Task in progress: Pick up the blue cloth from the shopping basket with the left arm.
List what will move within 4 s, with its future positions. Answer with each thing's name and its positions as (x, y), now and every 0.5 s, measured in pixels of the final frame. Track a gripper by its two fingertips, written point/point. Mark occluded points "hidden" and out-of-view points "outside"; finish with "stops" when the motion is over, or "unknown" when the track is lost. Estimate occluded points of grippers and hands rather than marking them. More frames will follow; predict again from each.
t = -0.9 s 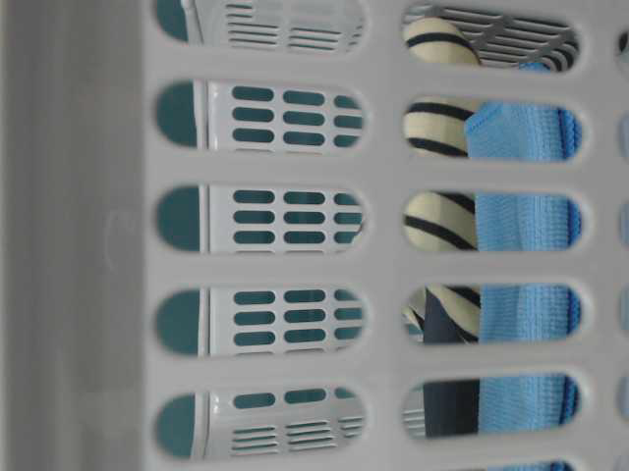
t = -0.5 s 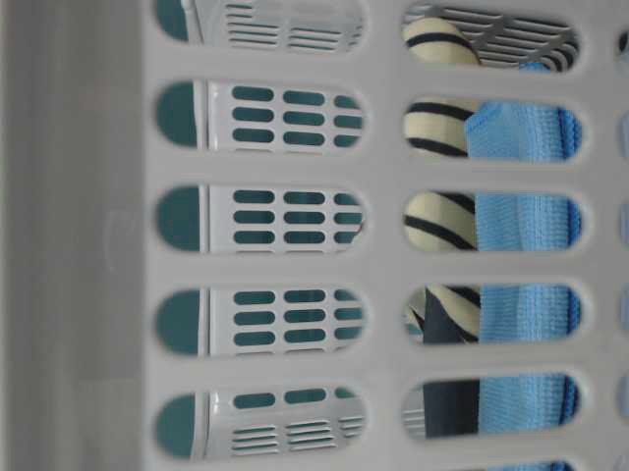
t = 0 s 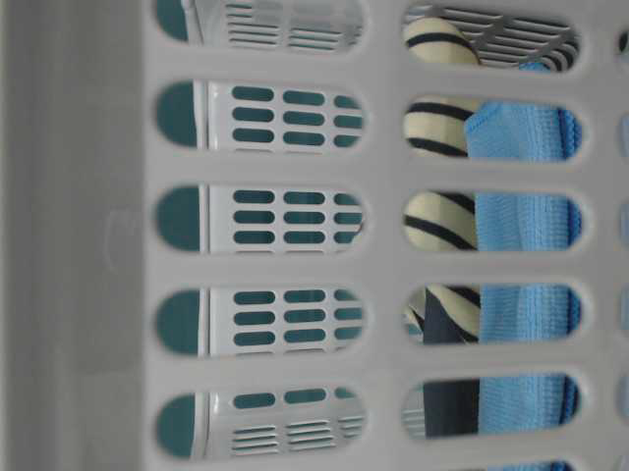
blue cloth: (531, 269) (531, 269) (531, 269) (536, 254) (529, 239) hidden hidden hidden hidden
black robot gripper: outside outside (385, 285)/(418, 319) (601, 275)/(577, 319) (594, 259)/(582, 281) outside outside outside outside

